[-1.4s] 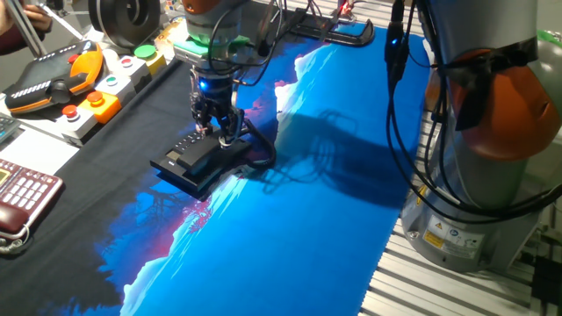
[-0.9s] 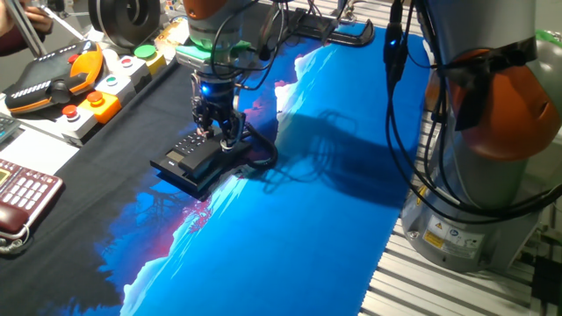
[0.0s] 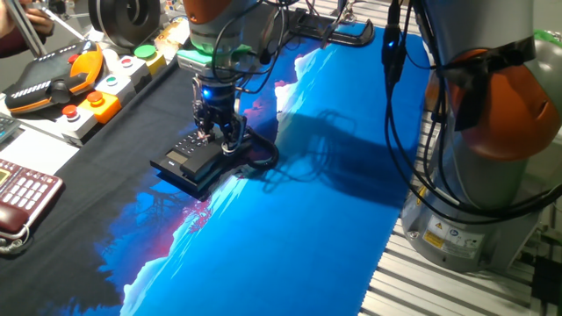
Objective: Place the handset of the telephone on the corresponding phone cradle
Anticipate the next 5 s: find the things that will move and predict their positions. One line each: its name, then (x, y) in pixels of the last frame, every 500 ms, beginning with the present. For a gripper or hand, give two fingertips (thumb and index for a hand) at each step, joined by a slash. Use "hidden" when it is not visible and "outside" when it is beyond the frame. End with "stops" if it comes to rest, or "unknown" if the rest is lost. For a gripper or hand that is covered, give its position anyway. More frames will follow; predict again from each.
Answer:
human hand: (46, 17)/(50, 30) (46, 17)/(50, 30) (46, 17)/(50, 30) (47, 18)/(51, 31) (46, 17)/(51, 30) (45, 15)/(50, 28) (43, 12)/(48, 24) (40, 8)/(45, 17) (36, 4)/(42, 11) outside outside
gripper: (212, 145)/(226, 152) (212, 145)/(226, 152) (211, 146)/(226, 153) (211, 146)/(226, 154) (210, 145)/(226, 153) (208, 140)/(226, 150) (207, 132)/(225, 141) (211, 121)/(219, 125) (219, 114)/(219, 114) (223, 101)/(223, 101) (224, 103)/(224, 103)

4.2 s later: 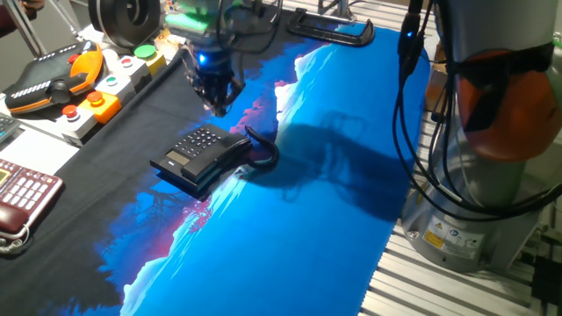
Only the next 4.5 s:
human hand: (35, 2)/(41, 8) outside outside (39, 1)/(45, 5) (47, 6)/(53, 12) (44, 4)/(49, 10) (41, 3)/(46, 8) stops
gripper: (219, 114)/(219, 114) (223, 101)/(223, 101) (224, 103)/(224, 103) (225, 102)/(225, 102) (225, 102)/(225, 102) (222, 101)/(222, 101) (217, 92)/(217, 92) (218, 84)/(218, 84) stops

